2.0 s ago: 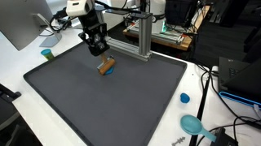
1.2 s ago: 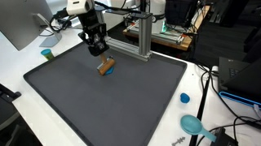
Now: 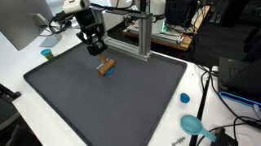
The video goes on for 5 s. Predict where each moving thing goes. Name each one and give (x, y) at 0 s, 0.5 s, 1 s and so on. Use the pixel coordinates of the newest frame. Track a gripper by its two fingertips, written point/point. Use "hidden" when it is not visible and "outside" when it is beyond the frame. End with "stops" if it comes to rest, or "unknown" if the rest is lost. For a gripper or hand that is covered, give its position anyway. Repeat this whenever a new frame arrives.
wooden roller: (105, 64) (105, 64) (106, 65) (106, 65) (108, 65) (110, 66) (114, 66) (115, 65) (113, 65) stops
gripper: (95, 50)/(102, 46) (96, 50)/(102, 46) (95, 50)/(100, 46) (95, 51)/(101, 46) (96, 52)/(101, 47) (97, 52)/(102, 47) (107, 55)/(111, 49) (105, 43)/(113, 38) (107, 46)/(115, 43) (107, 51)/(115, 49) (110, 52)/(118, 49)

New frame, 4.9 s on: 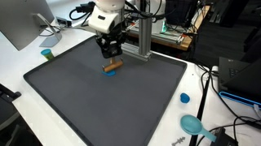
wooden roller: (113, 64) (111, 65) (110, 66) (110, 67) (113, 69) (113, 68) (112, 68) (108, 67) (107, 67) (102, 65) (99, 63)
gripper: (108, 52)/(116, 50) (110, 51)/(118, 48) (104, 53)/(113, 51) (105, 54)/(114, 52) (110, 58)/(118, 55) (113, 58)/(120, 56) (113, 59)/(121, 56) (110, 59)/(117, 56) (109, 60)/(116, 56) (105, 60)/(112, 56) (98, 58)/(105, 55)

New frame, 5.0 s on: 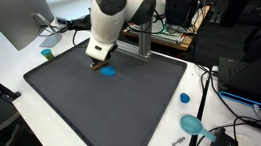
wooden roller: (99, 63) (90, 46) (94, 30) (100, 19) (105, 18) (114, 10) (123, 13) (126, 22) (125, 22) (127, 22) (129, 21)
gripper: (98, 58)/(105, 55) (78, 34)/(87, 33) (74, 11)/(82, 8) outside outside outside outside outside outside/(122, 0) outside outside

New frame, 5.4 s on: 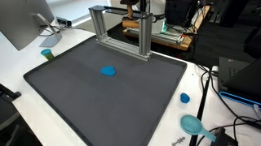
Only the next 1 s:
wooden roller: (131, 21) (130, 25) (130, 28)
gripper: outside (125, 4)/(132, 5) (126, 6)/(137, 6)

